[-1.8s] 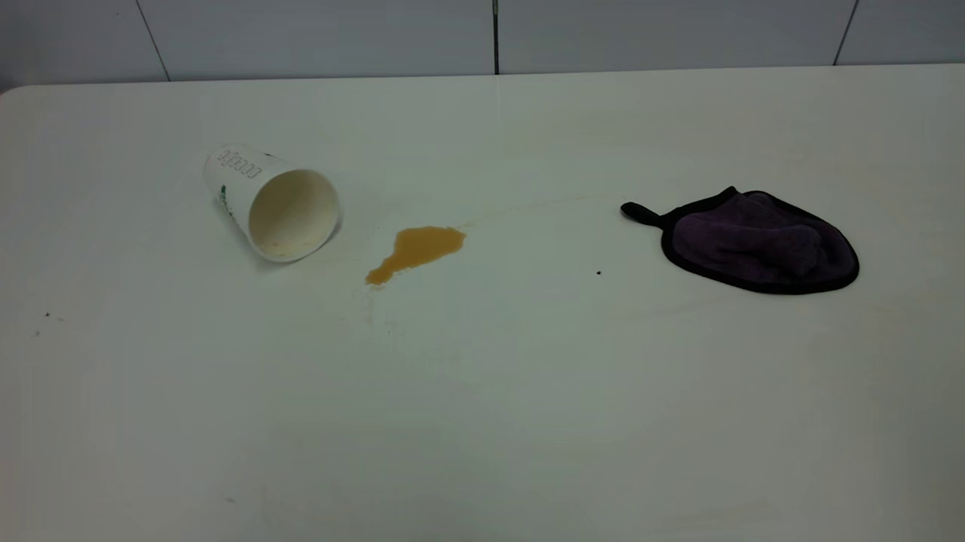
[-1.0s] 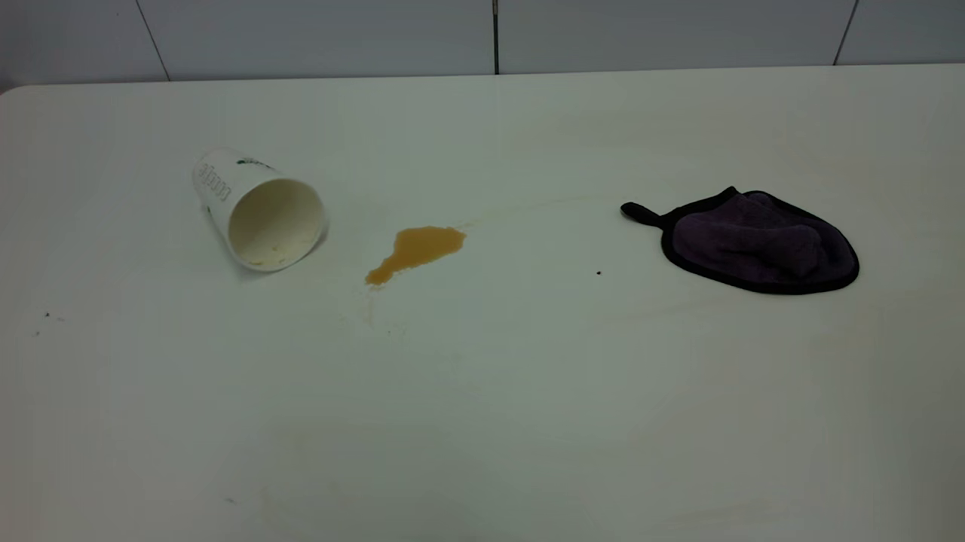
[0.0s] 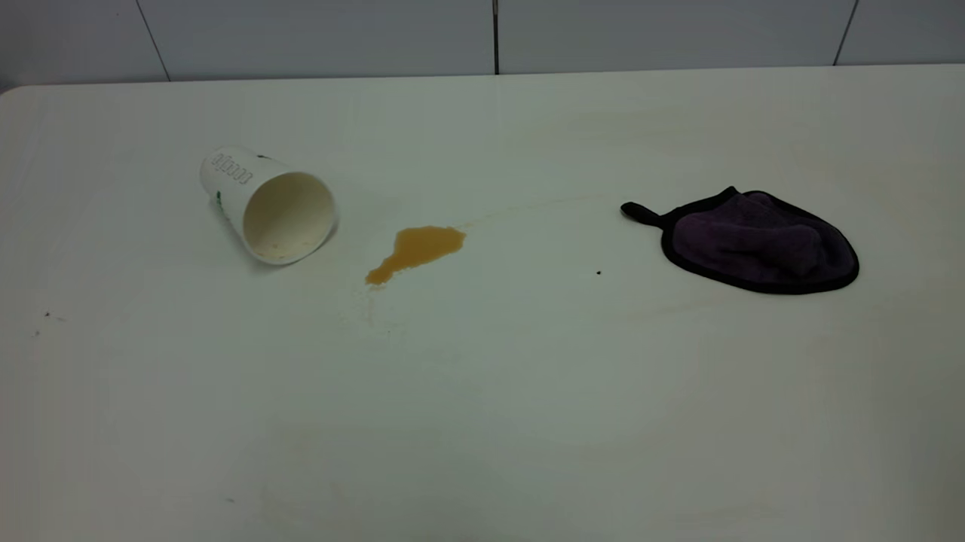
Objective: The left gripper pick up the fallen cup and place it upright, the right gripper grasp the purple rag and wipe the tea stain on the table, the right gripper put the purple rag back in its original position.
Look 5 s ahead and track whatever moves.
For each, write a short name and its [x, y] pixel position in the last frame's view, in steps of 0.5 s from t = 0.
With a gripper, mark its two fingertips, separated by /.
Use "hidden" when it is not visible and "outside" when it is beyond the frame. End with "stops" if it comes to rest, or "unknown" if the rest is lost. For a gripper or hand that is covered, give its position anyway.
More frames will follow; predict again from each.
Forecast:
white paper cup: [270, 205] [261, 211] [265, 208] [267, 206] [262, 209] [260, 209] [235, 161] [240, 142] [267, 142] [293, 143] [302, 151]
robot's left gripper: outside outside outside [138, 47]/[199, 122] [226, 143]/[260, 208] [271, 133]/[290, 194] [235, 144]/[235, 145] outside [237, 15]/[237, 15] [247, 106]/[247, 106] [255, 122]/[258, 122]

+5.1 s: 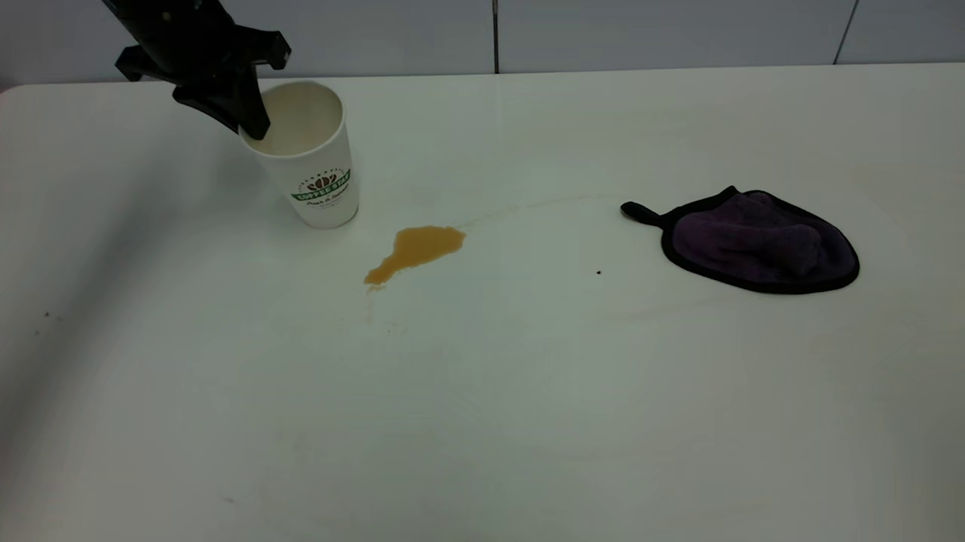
robot's left gripper: [254, 126]/[260, 126] [225, 93]/[282, 92] outside outside outside outside outside outside stops

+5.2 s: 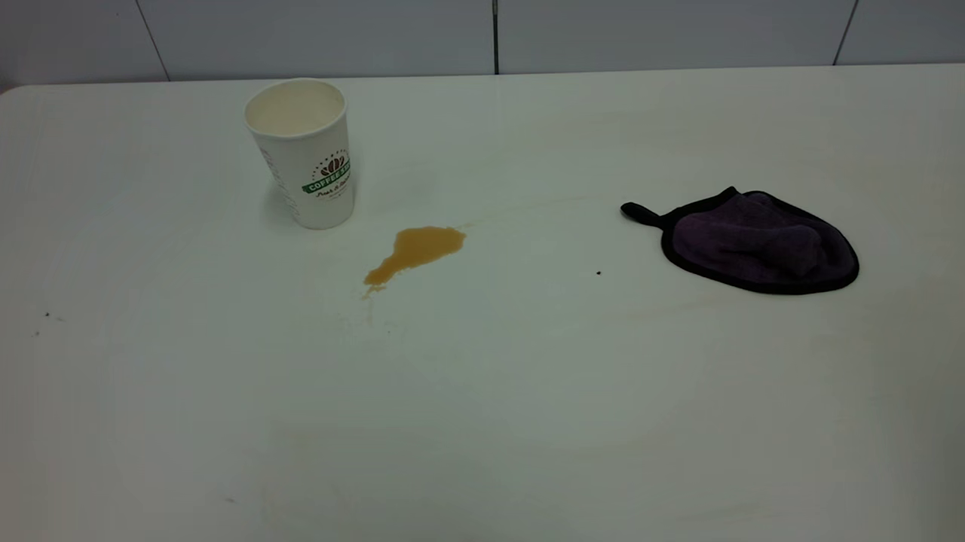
purple rag with black trim: [757, 242] [757, 242] [757, 242] [757, 242] [757, 242] [743, 245] [649, 260] [536, 265] [486, 247] [458, 248] [412, 294]
robot's right gripper: outside outside outside [836, 151]/[904, 145] [750, 195]/[804, 183] [742, 220]/[766, 215] [627, 232]/[633, 230] [475, 213]/[482, 211] [454, 207]/[460, 205] [433, 211]/[439, 210] [366, 280]/[373, 277]

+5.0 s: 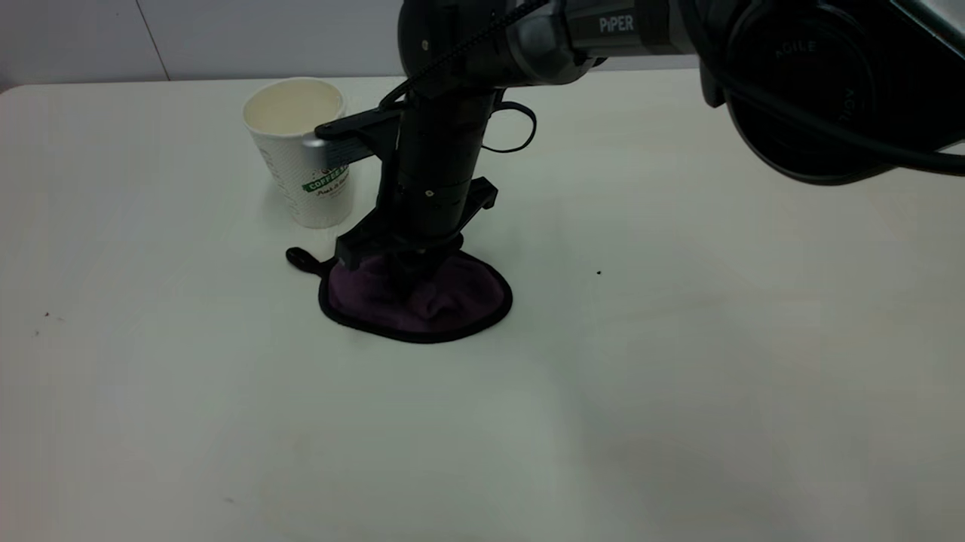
purple rag with black trim: [412, 294] [388, 317] [513, 238] [692, 224] [749, 222] [760, 223] stops
robot's right gripper: [366, 280]/[373, 277] [349, 295]/[356, 292] [502, 212]/[508, 211] [690, 196]/[699, 196] [747, 154]/[806, 148] outside outside outside outside outside outside

